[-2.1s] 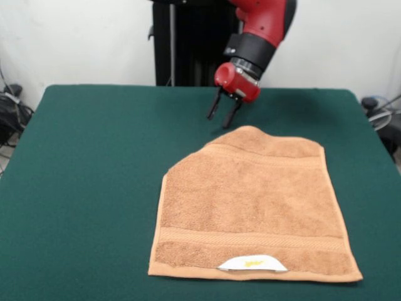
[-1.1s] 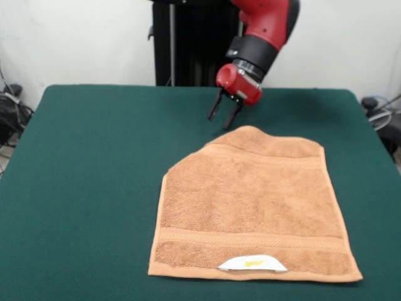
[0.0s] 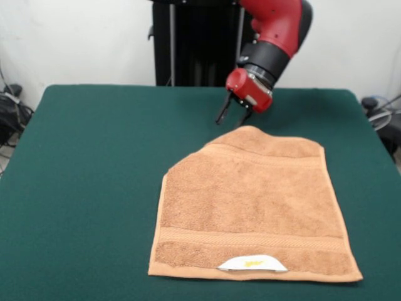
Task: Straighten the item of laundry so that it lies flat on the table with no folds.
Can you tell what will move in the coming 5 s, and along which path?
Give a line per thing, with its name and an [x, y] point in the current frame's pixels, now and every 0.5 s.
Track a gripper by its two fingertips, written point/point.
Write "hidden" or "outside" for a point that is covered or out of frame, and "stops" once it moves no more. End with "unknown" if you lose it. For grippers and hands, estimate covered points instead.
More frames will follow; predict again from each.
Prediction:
orange towel: [249, 211] [249, 211] [249, 211] [249, 211] [249, 211] [249, 211] [249, 212] [249, 213] [249, 213] [248, 211] [243, 201]
gripper: [232, 133]/[221, 125] [233, 135]/[222, 126] [233, 135]/[221, 126] [233, 137]/[221, 128] [233, 139]/[222, 130] [233, 140]/[221, 131] [231, 141]/[219, 132] [222, 144]/[222, 144] [222, 145]/[222, 145] [222, 144]/[222, 144] [205, 129]/[205, 129]

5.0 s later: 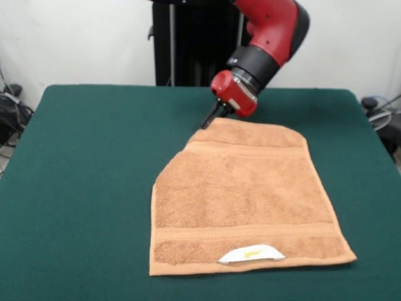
orange towel: [243, 201] [223, 176] [202, 156] [194, 154] [194, 154] [188, 147] [178, 134] [172, 124] [171, 122] [165, 112] [163, 111]
gripper: [205, 129]/[205, 129] [184, 107]/[184, 107] [163, 86]/[163, 86] [154, 82]/[154, 82] [153, 81]/[153, 81] [155, 69]/[155, 69] [153, 48]/[153, 48] [151, 42]/[151, 42] [152, 39]/[152, 39] [153, 28]/[153, 28] [153, 27]/[153, 27]

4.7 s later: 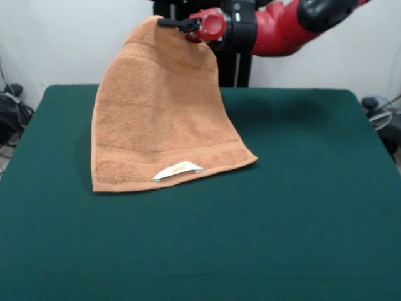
orange towel: [163, 110] [163, 111] [162, 113] [160, 124] [158, 137] stops
gripper: [153, 25]/[153, 25] [153, 29]/[153, 29] [155, 32]/[155, 32] [157, 32]/[160, 31] [156, 30]/[162, 28] [155, 28]/[160, 27] [148, 44]/[152, 42] [147, 67]/[145, 64] [160, 75]/[152, 71] [181, 91]/[164, 86] [208, 87]/[189, 81]

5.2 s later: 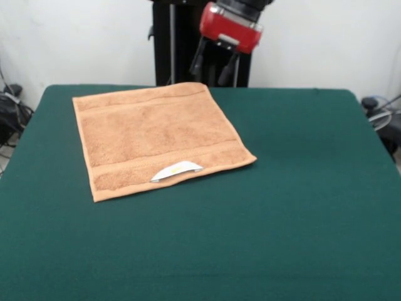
gripper: [220, 83]/[200, 76] [221, 92]/[200, 84] [208, 103]/[188, 95] [202, 109]/[183, 100] [208, 105]/[188, 96] [224, 104]/[202, 95] [245, 129]/[224, 119] [242, 142]/[222, 131] [235, 142]/[214, 131] [228, 142]/[207, 131] [230, 145]/[209, 133]

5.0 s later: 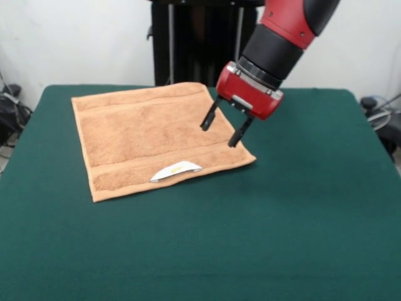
gripper: [230, 145]/[209, 133] [240, 146]/[219, 134] [258, 147]/[237, 136] [265, 150]/[245, 139] [263, 155]/[243, 143] [269, 162]/[249, 150] [262, 164]/[243, 153] [256, 166]/[237, 155] stops

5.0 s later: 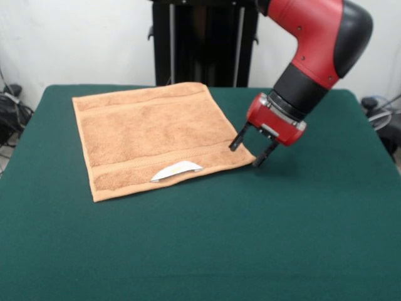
gripper: [254, 165]/[236, 153] [249, 166]/[232, 154] [250, 173]/[232, 161] [250, 176]/[232, 164] [253, 176]/[235, 165] [256, 176]/[238, 165] [256, 173]/[239, 161] [254, 167]/[237, 155] [252, 167]/[236, 155] [251, 168]/[234, 155] [249, 169]/[233, 156]

